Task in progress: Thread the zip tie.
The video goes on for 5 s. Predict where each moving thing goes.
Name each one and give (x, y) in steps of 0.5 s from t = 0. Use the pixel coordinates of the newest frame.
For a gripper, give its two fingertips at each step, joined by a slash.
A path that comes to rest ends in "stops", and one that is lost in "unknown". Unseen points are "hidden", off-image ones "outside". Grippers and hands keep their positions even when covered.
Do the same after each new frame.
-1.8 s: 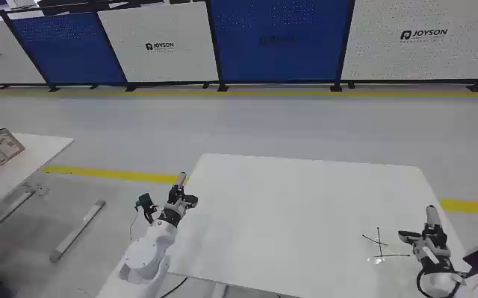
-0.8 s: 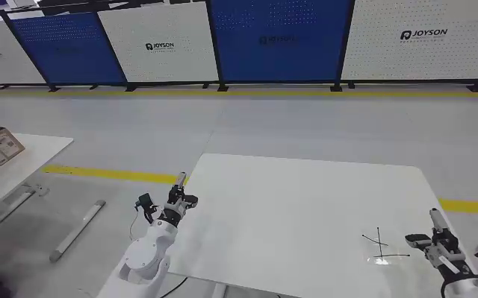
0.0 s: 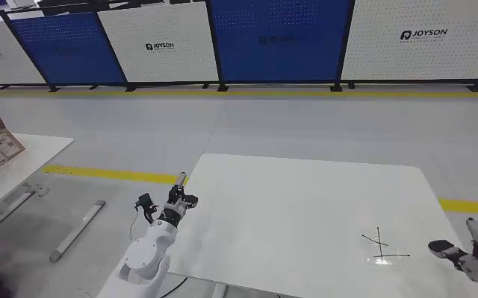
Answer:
black zip tie: (392, 256) (392, 256) (392, 256) (392, 256) (392, 256) (392, 256) (392, 256) (392, 256) (397, 255) (409, 249) (415, 247)
robot's right gripper: (471, 219)/(432, 242) (465, 222)/(433, 248) (448, 236)/(431, 258) (432, 236)/(424, 260) (420, 240)/(417, 261) (413, 239)/(413, 260) (406, 244)/(407, 254) (405, 250)/(406, 254) (413, 249)/(413, 249) (435, 245)/(435, 245) (435, 245)/(435, 245)

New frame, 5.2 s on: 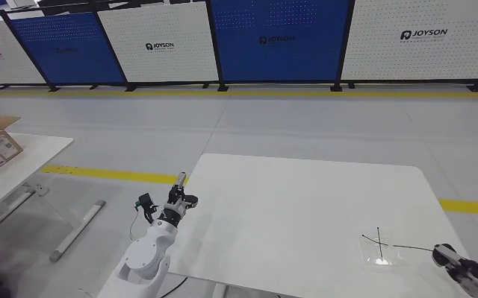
black zip tie: (415, 247) (415, 247) (397, 240) (397, 240) (370, 232) (350, 230) (350, 230) (350, 230) (328, 224) (322, 221) (316, 218)
robot's left gripper: (192, 196)/(183, 171) (192, 196)/(183, 171) (192, 196)/(183, 171) (192, 196)/(183, 171) (192, 196)/(183, 171) (192, 196)/(183, 171) (214, 200)/(213, 179) (232, 219)/(238, 203) (248, 223)/(256, 206) (251, 227)/(260, 210) (270, 230)/(284, 216)
robot's right gripper: (435, 245)/(435, 245) (435, 245)/(435, 245) (418, 236)/(418, 236) (418, 236)/(418, 236) (389, 227)/(389, 227) (365, 226)/(365, 226) (365, 226)/(365, 226) (365, 226)/(365, 226) (343, 220)/(343, 220) (339, 223)/(339, 223) (325, 213)/(325, 213)

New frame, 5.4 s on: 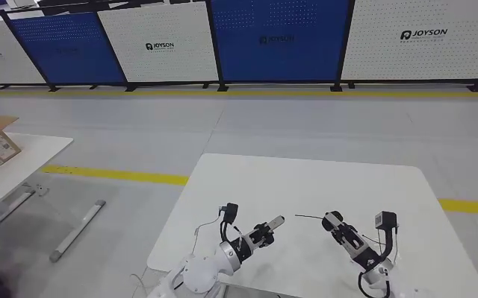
black zip tie: (311, 216) (301, 216) (291, 216) (283, 216) stops
robot's left gripper: (270, 230)/(284, 216) (275, 230)/(280, 203) (277, 231)/(282, 204) (286, 235)/(290, 209) (279, 221)/(282, 196) (280, 219)/(284, 197) (284, 217)/(287, 201) (287, 216)/(289, 204) (287, 213)/(289, 207) (289, 212)/(289, 212) (289, 213)/(289, 213)
robot's right gripper: (325, 213)/(325, 213) (308, 208)/(308, 208) (304, 210)/(304, 210) (295, 210)/(295, 211) (298, 212)/(298, 212) stops

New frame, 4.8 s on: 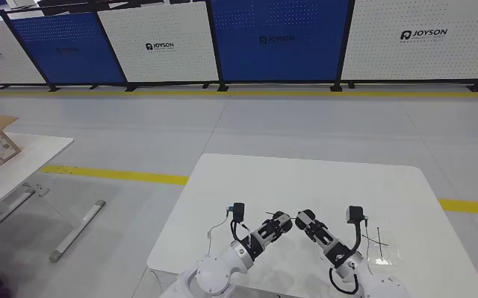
black zip tie: (282, 216) (279, 216) (270, 218) (270, 207) (252, 176) (249, 176) (248, 175) (257, 189) (260, 202) (252, 200) (245, 196)
robot's left gripper: (289, 213)/(289, 213) (286, 213)/(286, 213) (275, 215)/(275, 215) (276, 204)/(276, 204) (259, 171)/(259, 171) (255, 171)/(254, 171) (247, 166)/(247, 166) (268, 188)/(268, 188) (265, 203)/(265, 202) (256, 198)/(257, 197) (250, 194)/(250, 194)
robot's right gripper: (298, 212)/(298, 212) (313, 207)/(312, 215) (336, 208)/(329, 217) stops

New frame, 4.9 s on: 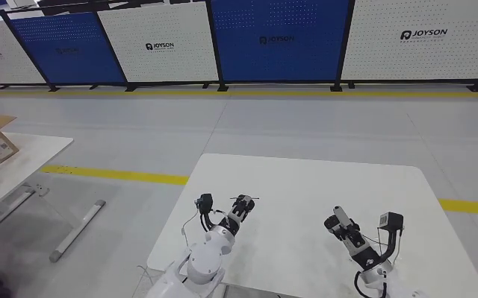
black zip tie: (245, 198) (237, 185) (218, 170) (230, 183) (242, 196) (241, 192) (235, 184) (234, 189) (238, 197) (253, 206) (268, 213)
robot's left gripper: (250, 195)/(250, 194) (241, 176)/(241, 176) (222, 165)/(222, 164) (244, 180)/(244, 180) (248, 196)/(249, 195) (247, 192)/(247, 191) (235, 177)/(235, 177) (240, 185)/(240, 185) (242, 195)/(242, 195) (256, 201)/(257, 201) (272, 210)/(272, 210)

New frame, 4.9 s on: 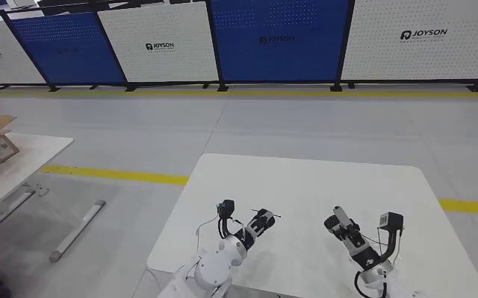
robot's right gripper: (336, 208)/(329, 217) (336, 208)/(329, 217) (336, 208)/(329, 217) (343, 208)/(350, 218) (351, 206)/(360, 218) (368, 204)/(398, 219) (369, 203)/(398, 218) (372, 213)/(414, 217) (369, 220)/(413, 220) (360, 230)/(403, 223) (355, 237)/(395, 229)

